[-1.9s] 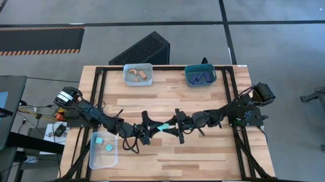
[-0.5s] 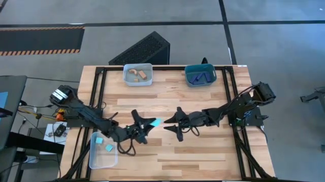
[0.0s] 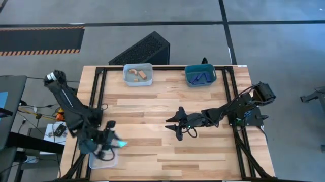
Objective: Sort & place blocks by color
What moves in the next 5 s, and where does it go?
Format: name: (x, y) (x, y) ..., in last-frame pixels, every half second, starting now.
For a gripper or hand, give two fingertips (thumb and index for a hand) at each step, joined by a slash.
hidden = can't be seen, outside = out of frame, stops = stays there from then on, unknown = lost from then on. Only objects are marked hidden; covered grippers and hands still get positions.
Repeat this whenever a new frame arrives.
teal triangular block: (121, 144) (109, 147) hidden (113, 143) stops
stacked bins with red blocks: hidden hidden hidden hidden hidden (283, 1) (269, 24) (255, 33) (249, 42) (253, 51) (295, 77)
hand on the left: outside outside outside outside outside outside (257, 14)/(250, 24) (249, 20)/(241, 26) (245, 28)/(236, 31) (248, 37)/(240, 42) (281, 74)/(275, 81)
hand on the right: outside outside outside outside outside outside (285, 21)/(287, 28) (270, 37)/(269, 45) (262, 50)/(262, 58) (268, 57)/(269, 64) (315, 70)/(316, 76)
robot's left gripper: (124, 140)/(123, 145) (107, 142)/(106, 149) (126, 131)/(125, 142) (149, 113)/(149, 122) (152, 101)/(153, 108) (150, 96)/(151, 101) (144, 93)/(146, 98) (135, 91)/(136, 96) (130, 89)/(132, 94) (122, 89)/(124, 93) (125, 93)/(125, 93)
robot's right gripper: (165, 127)/(166, 121) (164, 122)/(166, 117) (166, 118)/(167, 113) (185, 119)/(185, 116) (196, 110)/(196, 109) (196, 105)/(196, 104) (202, 104)/(202, 103) stops

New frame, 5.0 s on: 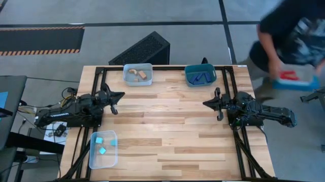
stacked bins with red blocks: (295, 77) (324, 146) hidden hidden hidden hidden hidden hidden hidden hidden hidden
hand on the left: (281, 74)/(275, 81) (324, 134)/(322, 141) outside outside outside outside outside outside outside outside outside

